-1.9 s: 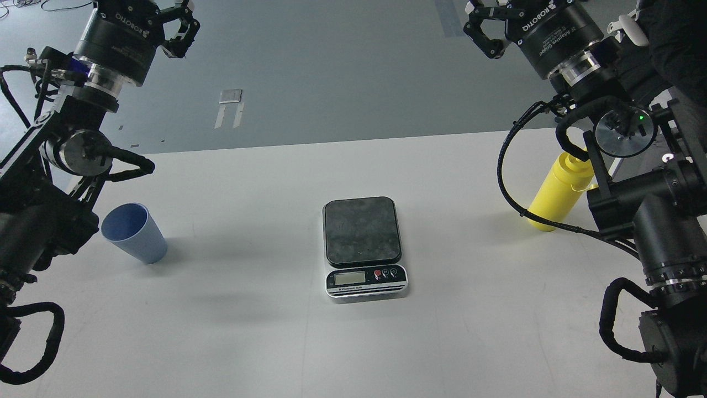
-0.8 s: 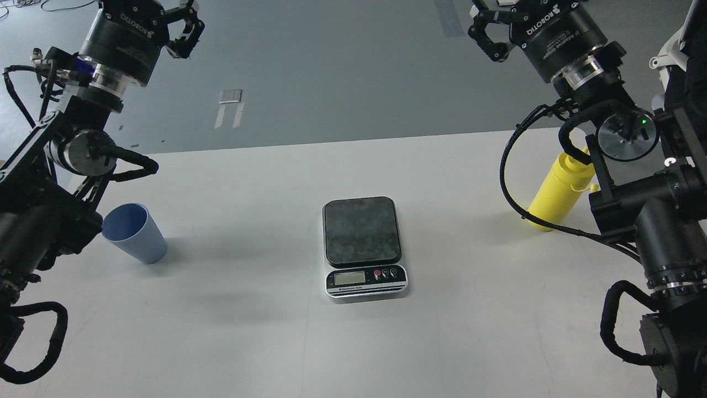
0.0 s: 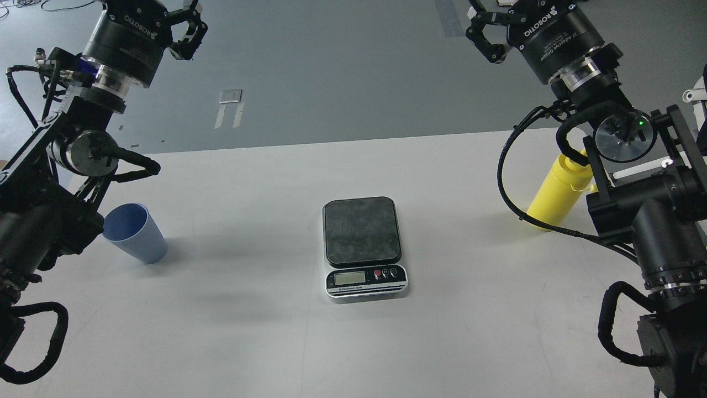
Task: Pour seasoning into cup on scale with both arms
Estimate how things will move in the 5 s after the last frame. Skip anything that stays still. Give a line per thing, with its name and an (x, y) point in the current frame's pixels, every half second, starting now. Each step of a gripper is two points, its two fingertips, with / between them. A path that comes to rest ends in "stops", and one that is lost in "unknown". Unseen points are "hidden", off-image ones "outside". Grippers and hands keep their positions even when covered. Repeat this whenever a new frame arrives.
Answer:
robot's left gripper: outside outside outside outside outside outside/(236, 10) (206, 58)/(173, 57) (154, 158)/(116, 142) (122, 193)/(84, 180) (132, 207)/(97, 198) (128, 210)/(105, 206)
robot's right gripper: outside outside outside outside outside outside outside outside stops

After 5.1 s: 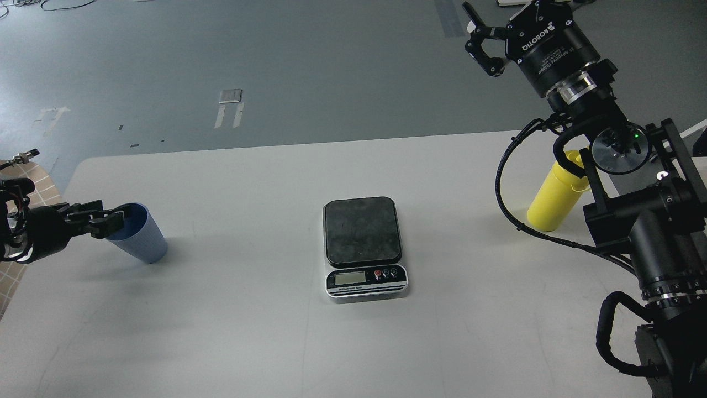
blue plastic cup: (136, 233) (137, 230) (147, 170) (303, 151) (372, 202) (364, 206) (364, 206) (362, 204) stops
robot's left gripper: (128, 210)/(105, 206) (113, 217)/(113, 217) (117, 162)/(117, 162) (283, 122)/(283, 122) (370, 180)/(370, 180) (360, 186)/(360, 186) (360, 187)/(360, 187) (364, 190)/(353, 177) (373, 189)/(348, 162) (387, 93)/(355, 88) outside
robot's right gripper: outside/(468, 0) outside/(469, 0) outside outside outside outside outside outside outside outside outside

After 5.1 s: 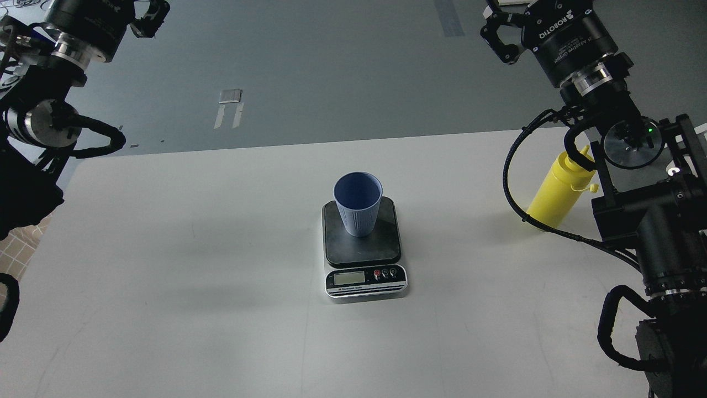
yellow squeeze bottle: (562, 190) (562, 190) (562, 190) (562, 190) (562, 190) (562, 190) (562, 190) (562, 190) (562, 190) (561, 188) (560, 126)
robot's left gripper: outside outside outside/(133, 2) outside/(133, 4) outside/(133, 7) outside/(133, 7) outside/(134, 8) outside/(134, 7) stops
robot's right gripper: outside outside outside/(650, 36) outside/(642, 167) (689, 192)/(623, 208) (640, 196)/(584, 209) (608, 196)/(557, 206) (606, 188)/(555, 196) (585, 180)/(543, 186) (571, 179)/(553, 182) (577, 105)/(557, 116)

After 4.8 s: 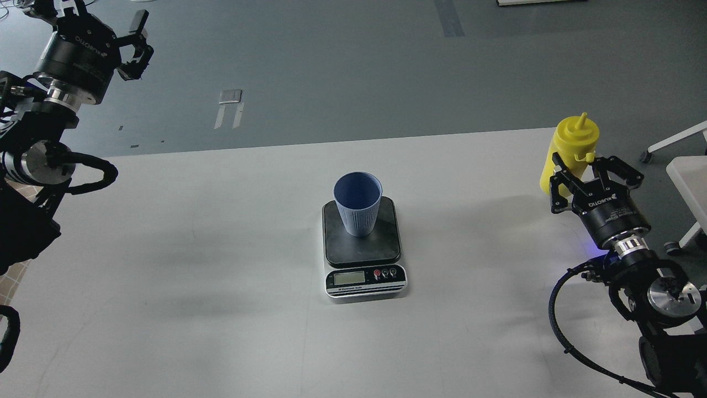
yellow squeeze bottle: (570, 156) (538, 55) (477, 67) (426, 84) (396, 99) (382, 103) (381, 105) (380, 106) (435, 75) (526, 53) (588, 105)
robot's left gripper: outside/(138, 8) outside/(139, 7) outside/(136, 7) outside/(136, 7) outside/(134, 7) outside/(133, 6) outside/(133, 6) outside/(131, 4) outside/(132, 4) outside/(125, 4) outside/(133, 7)
robot's right gripper: (580, 145)/(560, 151) (541, 42)/(527, 62) (457, 57)/(464, 71) (409, 98)/(423, 103) (378, 112)/(394, 112) (362, 119)/(375, 117) (367, 124)/(367, 124) (370, 120)/(370, 120) (383, 93)/(383, 93) (511, 51)/(511, 51) (603, 76)/(603, 76)

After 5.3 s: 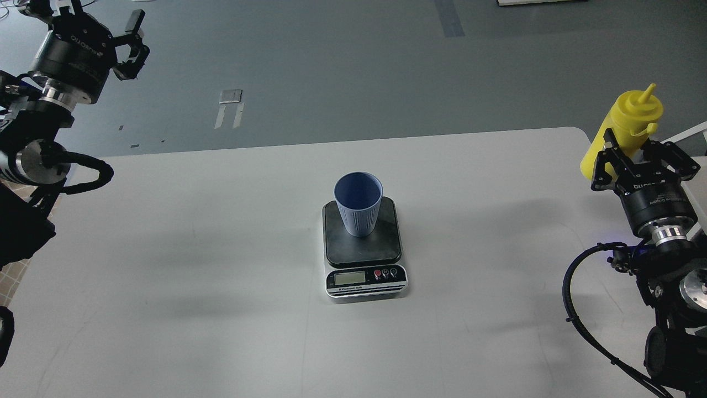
yellow squeeze bottle: (622, 135) (603, 156) (582, 172) (576, 176) (572, 183) stops
robot's left gripper: outside/(134, 8) outside/(144, 8) outside/(143, 11) outside/(144, 8) outside/(144, 10) outside/(145, 9) outside/(144, 8) outside/(147, 6) outside/(147, 6) outside outside
robot's right gripper: (622, 121)/(622, 121) (603, 155)/(603, 155) (583, 164)/(583, 164) (592, 169)/(565, 172) (611, 180)/(561, 185) (630, 196)/(575, 204) (645, 218)/(585, 228) (661, 176)/(591, 192) (679, 124)/(599, 150) outside/(614, 43) outside

